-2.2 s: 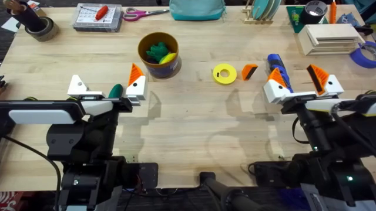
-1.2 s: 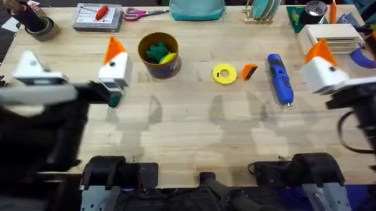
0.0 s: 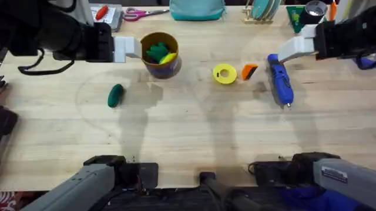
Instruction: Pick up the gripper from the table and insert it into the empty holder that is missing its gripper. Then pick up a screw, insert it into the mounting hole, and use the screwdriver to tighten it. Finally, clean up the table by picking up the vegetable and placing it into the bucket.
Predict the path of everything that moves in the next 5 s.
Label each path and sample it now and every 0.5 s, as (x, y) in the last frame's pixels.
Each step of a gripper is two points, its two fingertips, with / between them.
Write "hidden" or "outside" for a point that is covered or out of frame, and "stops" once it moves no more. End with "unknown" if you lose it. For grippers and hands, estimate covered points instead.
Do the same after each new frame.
robot's left gripper: (96, 54)/(131, 53) (92, 73)/(127, 71) (88, 88)/(121, 83) (93, 94)/(122, 89) (104, 100)/(128, 97) (121, 96)/(121, 96) (119, 96)/(119, 96) (113, 59)/(113, 59) (97, 36)/(97, 36) (82, 41)/(113, 40) (78, 40)/(117, 38)

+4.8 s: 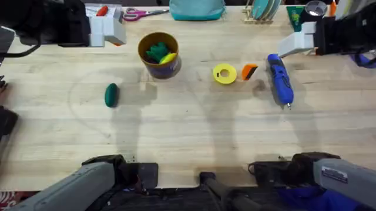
robot's left gripper: (78, 43)/(117, 41) (56, 25)/(103, 23) (11, 5)/(77, 5) (43, 10)/(96, 13) (65, 19)/(113, 24) (90, 41)/(131, 48) (122, 54)/(157, 70) (169, 78)/(190, 110) (181, 95)/(196, 127) (180, 94)/(196, 125) (179, 94)/(195, 124)

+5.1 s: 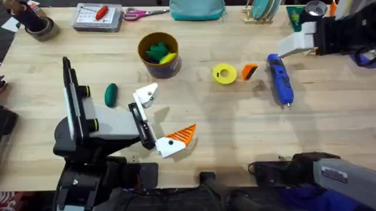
robot's right gripper: (281, 55)/(315, 53) (281, 55)/(315, 53) (280, 51)/(314, 49) (265, 53)/(297, 52) (252, 58)/(285, 58) (248, 76)/(279, 75) (239, 74)/(266, 72) (241, 67)/(268, 66) (238, 67)/(265, 67) (243, 67)/(261, 67) (246, 71)/(256, 71)

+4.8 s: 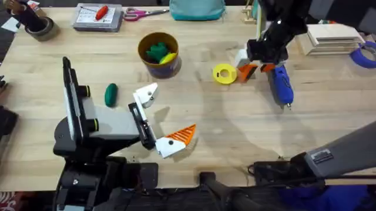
orange gripper finger with black pad: (248, 72) (251, 72) (259, 52) (240, 29) (204, 5) (203, 43) (198, 67) (190, 81) (183, 90) (180, 86) (183, 97)
robot's right gripper: (242, 70)/(259, 70) (251, 71)/(251, 71) (257, 57)/(257, 57) (254, 14)/(254, 14) (217, 5)/(217, 5) (215, 49)/(215, 49) (208, 71)/(208, 71) (198, 84)/(198, 84) (192, 90)/(192, 90) (190, 85)/(190, 85) (192, 97)/(192, 97)

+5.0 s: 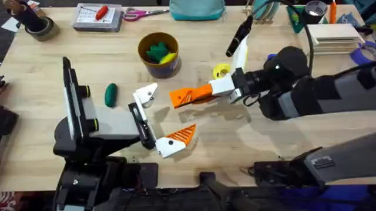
orange gripper finger with black pad: (183, 97) (177, 96) (173, 96) (172, 98) (171, 98) (170, 98) (169, 98) (169, 98) (168, 98) stops
robot's right gripper: (192, 97)/(192, 97) (187, 97)/(187, 97) (182, 96)/(182, 96) (180, 99)/(180, 99) (180, 98)/(180, 98) (178, 100)/(178, 100) (178, 98)/(178, 98) (178, 98)/(178, 98) (175, 98)/(175, 98) stops

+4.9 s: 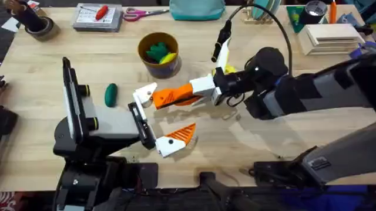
orange gripper finger with black pad: (166, 97) (163, 96) (160, 95) stops
robot's right gripper: (174, 98)/(174, 98) (164, 95)/(164, 95) (162, 94)/(162, 94) (163, 92)/(163, 92) (162, 93)/(162, 93) (161, 92)/(161, 92) (158, 86)/(162, 98) (158, 85)/(162, 99) (167, 76)/(170, 92) (203, 55)/(202, 76) (229, 59)/(235, 74)

